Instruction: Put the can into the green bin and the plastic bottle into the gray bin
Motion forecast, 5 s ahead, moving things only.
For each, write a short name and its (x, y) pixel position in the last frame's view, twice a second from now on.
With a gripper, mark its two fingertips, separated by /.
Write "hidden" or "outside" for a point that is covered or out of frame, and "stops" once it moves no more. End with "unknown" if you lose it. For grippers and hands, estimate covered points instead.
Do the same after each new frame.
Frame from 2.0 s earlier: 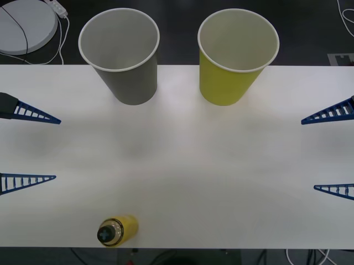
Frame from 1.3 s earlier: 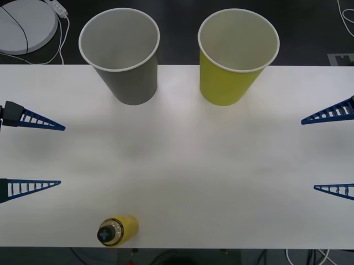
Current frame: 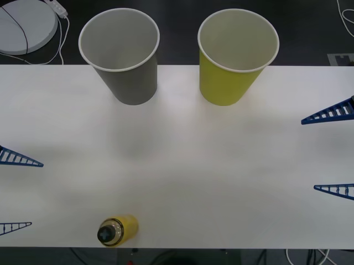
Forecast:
robot's left gripper: (30, 222)/(42, 168) (21, 245)/(33, 190) (34, 255)/(42, 202) outside/(55, 215) outside/(65, 219) outside/(80, 216) (99, 263)/(98, 214) (110, 261)/(107, 212) (117, 256)/(113, 209) (128, 251)/(121, 205) (134, 252)/(127, 206)

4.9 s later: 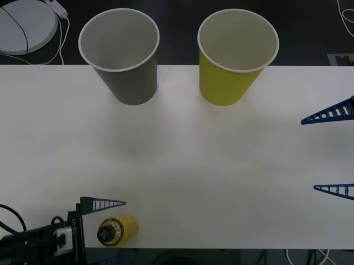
yellow plastic bottle with black cap: (119, 230) (117, 230) (115, 231) (104, 229) (93, 214) (82, 197) (72, 188) (60, 180) (49, 166) (34, 156) (24, 146)
robot's left gripper: (133, 251)/(126, 205) (133, 242)/(129, 216) (130, 234)/(128, 222) (121, 233)/(119, 220) (112, 212)/(108, 200) (100, 191)/(94, 181) (90, 179)/(83, 170) (79, 169)/(71, 161) (68, 153)/(59, 146) (55, 143)/(47, 135) (46, 134)/(38, 127)

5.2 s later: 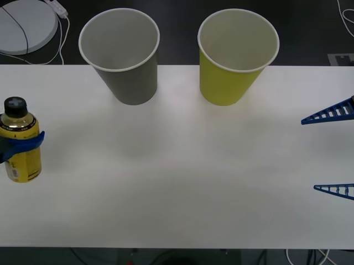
yellow plastic bottle with black cap: (20, 142) (11, 125) (1, 106) (1, 85) (7, 66) (22, 47) (37, 32) (54, 20) (74, 10) (84, 4) (92, 0)
robot's left gripper: (44, 130)/(36, 122) (35, 116)/(28, 108) (22, 99)/(17, 90) (19, 82)/(14, 73) (36, 66)/(31, 57) (48, 49)/(44, 41) (60, 30)/(56, 23) (84, 19)/(79, 11) (103, 7)/outside (114, 0)/outside outside

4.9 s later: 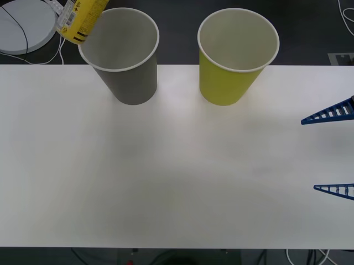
yellow plastic bottle with black cap: (90, 0) (96, 0) (105, 4) (119, 32) (127, 49) stops
robot's left gripper: outside outside outside (136, 4)/outside (137, 8)/outside (126, 16)/outside (109, 30)/(91, 2) (85, 51)/(74, 20) (67, 77)/(64, 41) (54, 114)/(57, 70) (40, 152)/(49, 103)

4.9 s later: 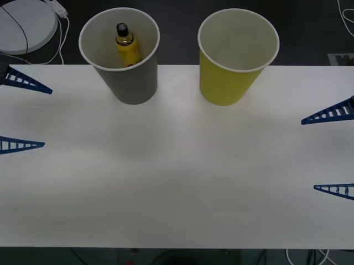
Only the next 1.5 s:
robot's left gripper: (45, 140)/(52, 93) (31, 175)/(41, 124) (36, 185)/(44, 132) (37, 183)/(44, 131)

